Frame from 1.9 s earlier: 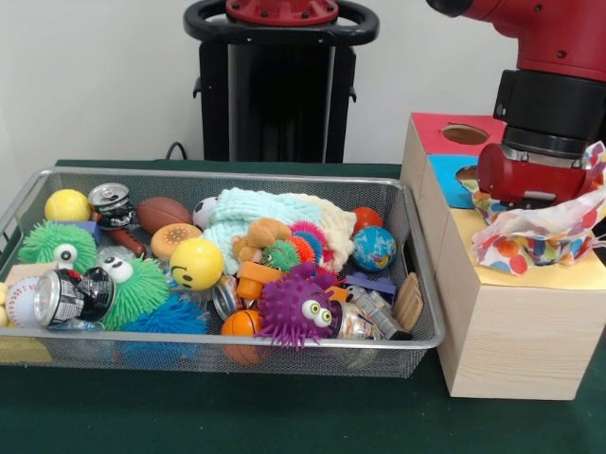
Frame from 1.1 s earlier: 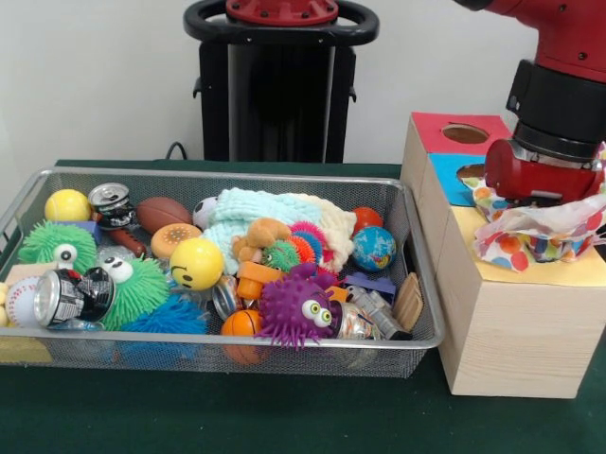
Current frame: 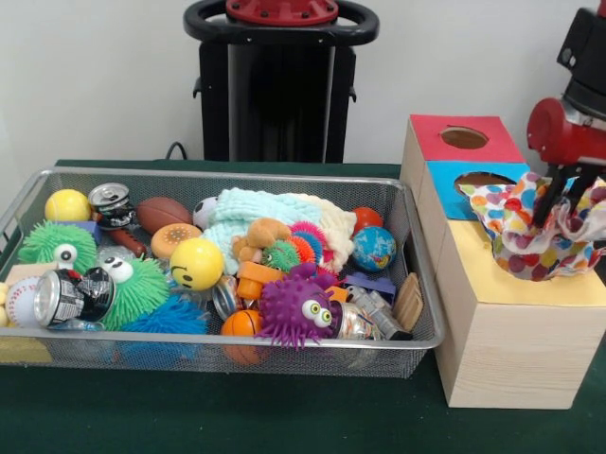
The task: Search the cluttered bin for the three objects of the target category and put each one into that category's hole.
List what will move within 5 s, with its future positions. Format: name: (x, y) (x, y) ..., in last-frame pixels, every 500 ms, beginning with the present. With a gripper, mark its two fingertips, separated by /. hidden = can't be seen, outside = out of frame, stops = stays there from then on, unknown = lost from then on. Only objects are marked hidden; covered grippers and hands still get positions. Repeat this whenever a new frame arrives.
polka-dot cloth: (544, 223) (546, 221) (544, 223) (540, 241) (540, 254) (541, 257) (547, 252) (544, 256) (538, 265) (542, 252) (547, 226)
gripper: (539, 224)/(539, 224) (551, 219)/(551, 219) (541, 223)/(541, 223) (512, 246)/(512, 246) (499, 284)/(499, 284) (506, 295)/(506, 295) (580, 322)/(580, 322) (559, 318)/(559, 318) (506, 321)/(506, 321) (518, 303)/(518, 303) (561, 241)/(561, 241)

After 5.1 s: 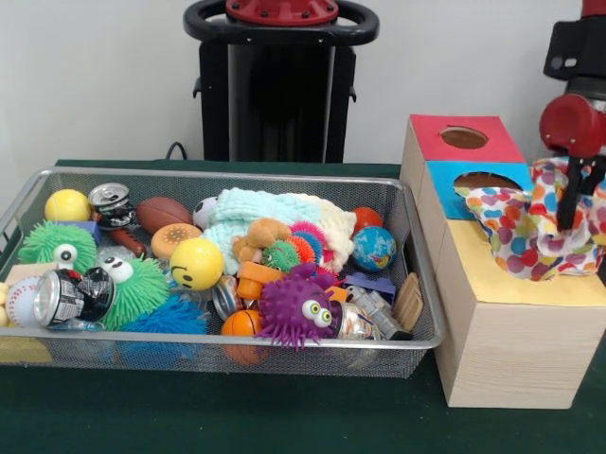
polka-dot cloth: (547, 220) (542, 226) (537, 241) (540, 244) stops
gripper: (562, 222)/(562, 222) (495, 257)/(495, 257) (497, 271)/(497, 271) (504, 276)/(504, 276) (502, 278)/(502, 278) (503, 277)/(503, 277) (504, 277)/(504, 277) (510, 279)/(510, 279) (515, 310)/(515, 310) (512, 313)/(512, 313) (511, 314)/(511, 314)

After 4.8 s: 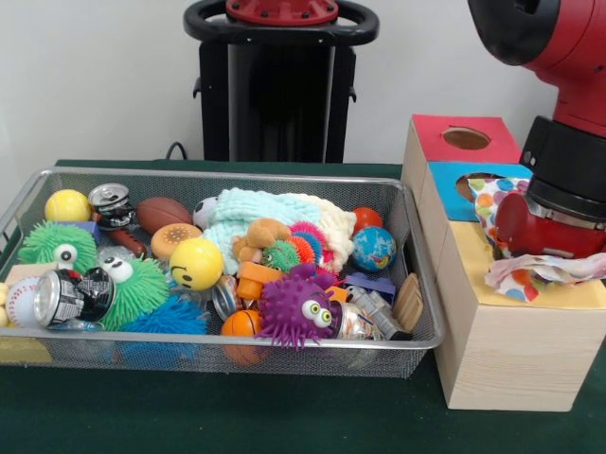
polka-dot cloth: (537, 245) (538, 247) (539, 250) (539, 251) (539, 251) (539, 251) (538, 248) (538, 243) (545, 230) (540, 217) (539, 217)
gripper: (512, 313)/(512, 313) (508, 313)/(508, 313) (503, 317)/(496, 317) (502, 319)/(494, 318) (501, 319)/(494, 318) (501, 318)/(494, 317) (501, 315)/(489, 313) (512, 292)/(495, 290) (550, 246)/(523, 242) (589, 187)/(549, 180) (557, 197)/(515, 189)

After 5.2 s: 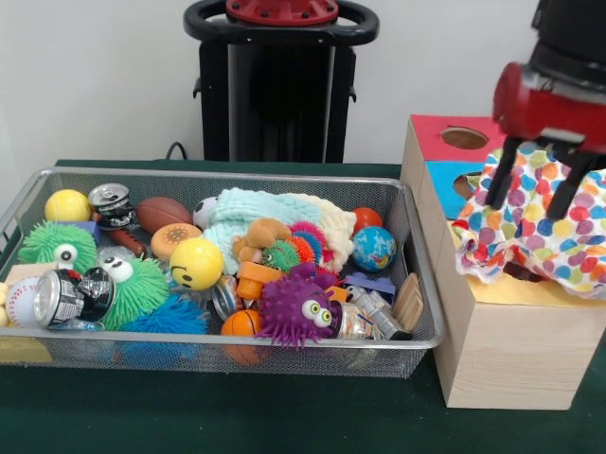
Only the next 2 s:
polka-dot cloth: (540, 218) (540, 222) (544, 231) (540, 234) (535, 236)
gripper: (534, 215)/(491, 207) (487, 264)/(448, 255) (500, 288)/(464, 280) (518, 299)/(482, 291) (489, 300)/(474, 296)

